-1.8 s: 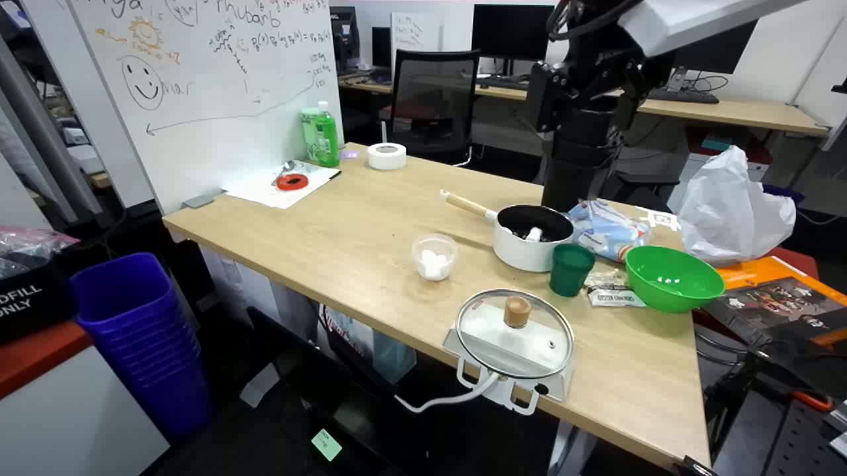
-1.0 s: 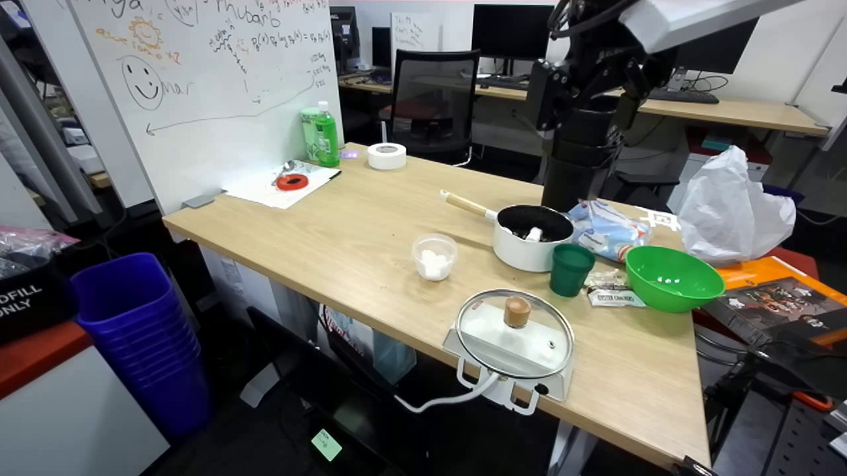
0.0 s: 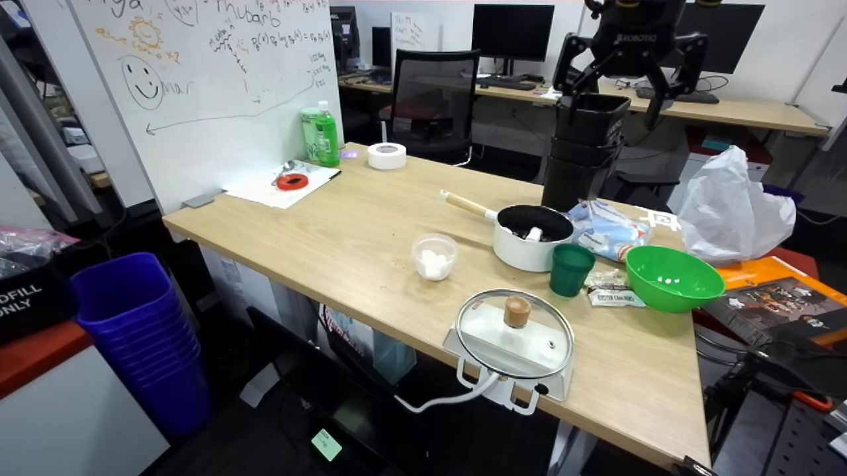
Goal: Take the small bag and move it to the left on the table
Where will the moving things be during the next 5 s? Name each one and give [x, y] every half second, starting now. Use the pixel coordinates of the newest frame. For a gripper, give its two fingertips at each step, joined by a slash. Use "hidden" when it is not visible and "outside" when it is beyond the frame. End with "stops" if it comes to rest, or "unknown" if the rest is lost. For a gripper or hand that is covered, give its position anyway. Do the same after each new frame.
gripper: [641, 126]/[570, 123] [642, 131]/[571, 126] [646, 194]/[583, 177] [642, 206]/[582, 186] [653, 222]/[601, 200] [657, 241]/[619, 217] [653, 248]/[618, 223] [655, 260]/[620, 235] [657, 291]/[623, 266] [656, 293]/[622, 268] [645, 306]/[616, 281]

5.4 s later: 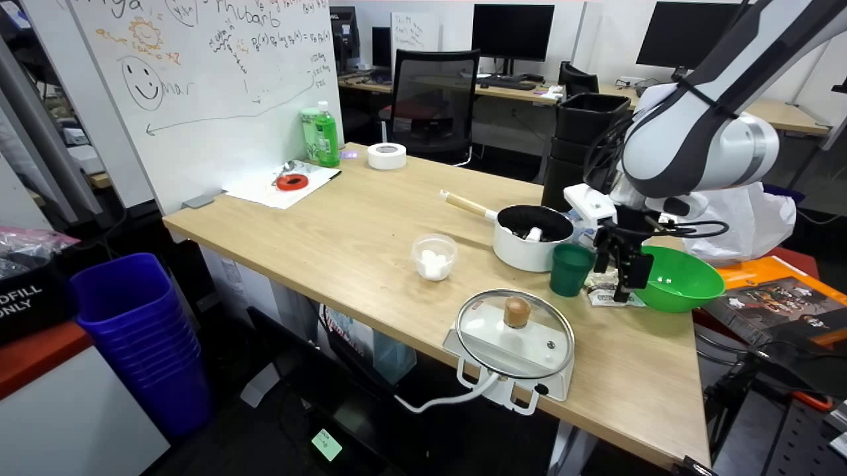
small cracker bag: [613, 290] [613, 290] [613, 291] [612, 288] [607, 271] [602, 256] [598, 241] [571, 227] [532, 230] [515, 251] [510, 270]
gripper: [619, 300]/[599, 273] [609, 296]/[596, 269] [608, 300]/[596, 273] [602, 296]/[596, 280] [599, 280]/[596, 275] [595, 250]/[594, 247] [593, 234]/[591, 231] [564, 223]/[561, 219] [519, 226]/[515, 222] [508, 256]/[504, 253] [503, 277]/[499, 274]

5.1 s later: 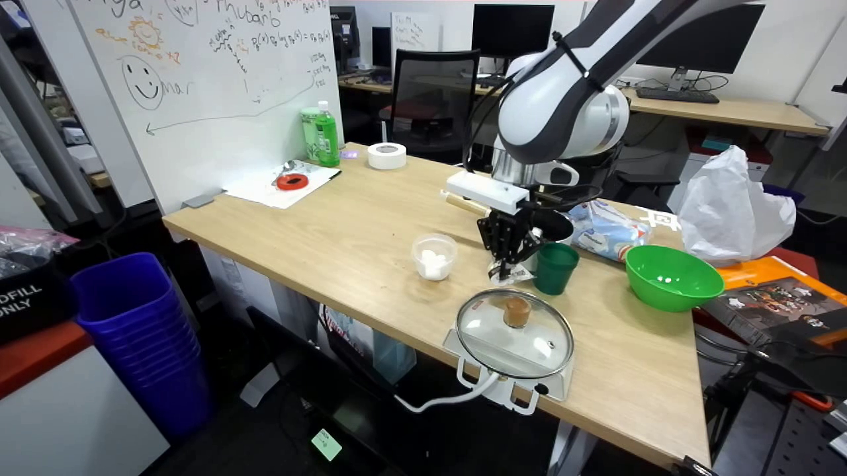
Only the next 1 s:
gripper: [502, 277]/[498, 275] [506, 284]/[492, 277] [530, 285]/[494, 273]

